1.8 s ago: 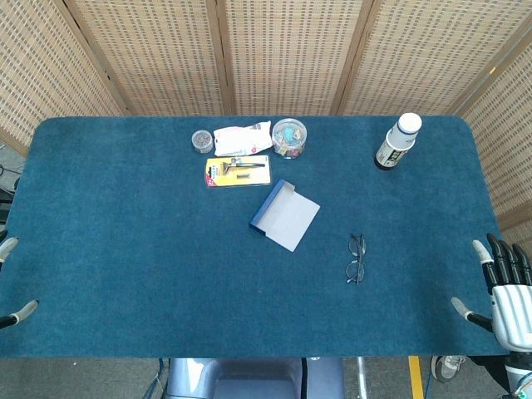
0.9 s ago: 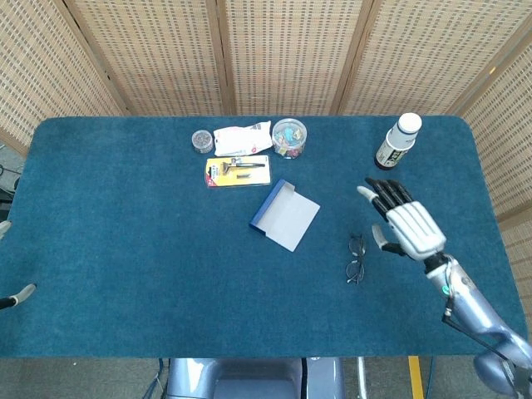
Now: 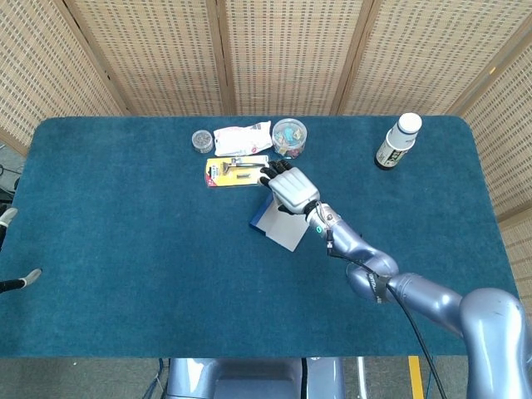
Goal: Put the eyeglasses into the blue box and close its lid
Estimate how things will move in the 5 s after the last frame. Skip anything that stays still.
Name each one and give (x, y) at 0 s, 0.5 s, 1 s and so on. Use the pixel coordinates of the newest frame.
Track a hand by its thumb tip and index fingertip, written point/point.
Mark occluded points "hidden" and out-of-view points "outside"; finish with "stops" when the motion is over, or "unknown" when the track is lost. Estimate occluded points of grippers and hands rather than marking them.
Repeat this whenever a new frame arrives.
blue box with lid: (285, 215) (285, 215) (285, 215) (297, 222) (308, 229) stops
left robot hand: (41, 270)/(17, 209) (41, 267)/(16, 207) (42, 267)/(17, 206) (47, 270)/(26, 209) (52, 273)/(34, 213) (55, 275)/(37, 214) (58, 276)/(41, 215) (60, 276)/(44, 216) stops
right robot hand: (277, 204)/(261, 179) (266, 214)/(251, 195) (272, 213)/(259, 195) (304, 211)/(294, 194) (334, 212)/(325, 195) (339, 201)/(324, 160) (363, 255)/(339, 227) (366, 276)/(344, 259) (362, 271)/(346, 257) (362, 267)/(347, 254) (359, 268)/(344, 255)

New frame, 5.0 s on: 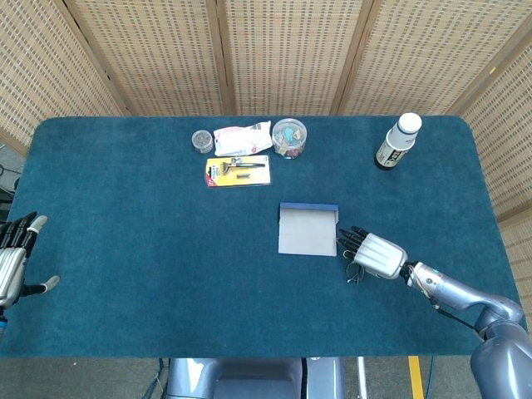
black-framed eyeglasses: (356, 259) (356, 259) (353, 257) (347, 253) (322, 238) (302, 222) (298, 218) (302, 223) (301, 230) stops
right robot hand: (359, 268)/(344, 255) (357, 267)/(345, 256) (355, 266)/(344, 257) (349, 263)/(339, 254) (323, 243)/(313, 229) (301, 223)/(291, 209) (292, 219)/(282, 207) (295, 225)/(284, 211) (295, 228)/(284, 208) (291, 229)/(277, 196) (290, 229)/(273, 188)

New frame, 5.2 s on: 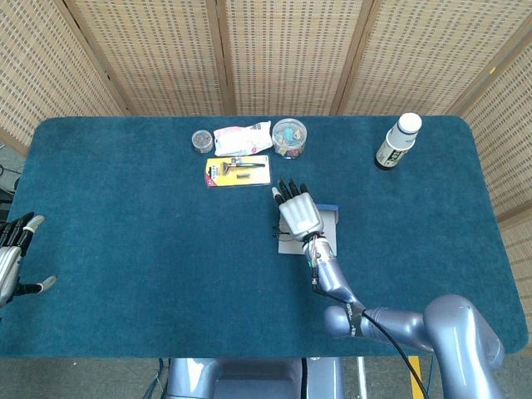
black-framed eyeglasses: (298, 233) (300, 231) (303, 226) (305, 222) stops
right robot hand: (290, 229)/(273, 188) (292, 228)/(276, 191) (303, 224)/(288, 183) (305, 221)/(292, 179) (301, 224)/(284, 186) (297, 241)/(277, 209) (299, 254)/(282, 231) (300, 254)/(285, 230) stops

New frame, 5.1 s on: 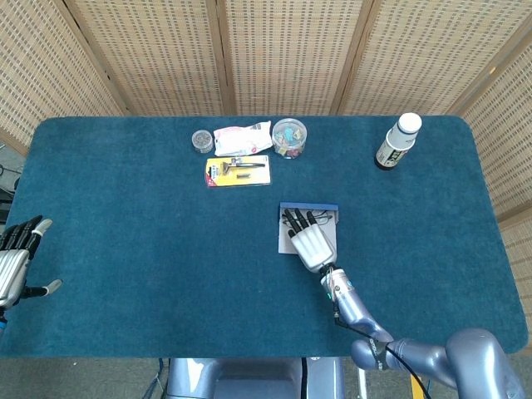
blue box with lid: (308, 229) (308, 221) (308, 216) (308, 214) (311, 219) (317, 233) (323, 248) stops
black-framed eyeglasses: (308, 219) (307, 213) (308, 210) (308, 211) (310, 217) (315, 231) (322, 246) (322, 248) hidden hidden hidden
right robot hand: (302, 253)/(289, 231) (303, 247)/(292, 229) (305, 238)/(293, 220) (309, 234)/(298, 215) (314, 236)/(303, 221) (324, 248)/(313, 235) (333, 259)/(322, 248) (327, 256)/(316, 242) (324, 253)/(310, 235) (322, 251)/(302, 226) (323, 253)/(294, 224)

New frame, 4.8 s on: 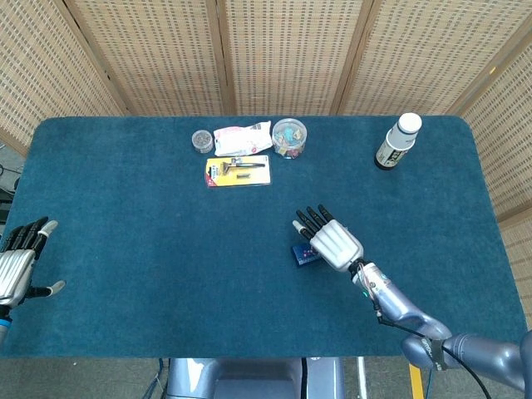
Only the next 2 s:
right robot hand: (322, 253)/(293, 222) (323, 254)/(296, 227) (327, 257)/(306, 230) (334, 264)/(305, 226) (368, 267)/(349, 215)

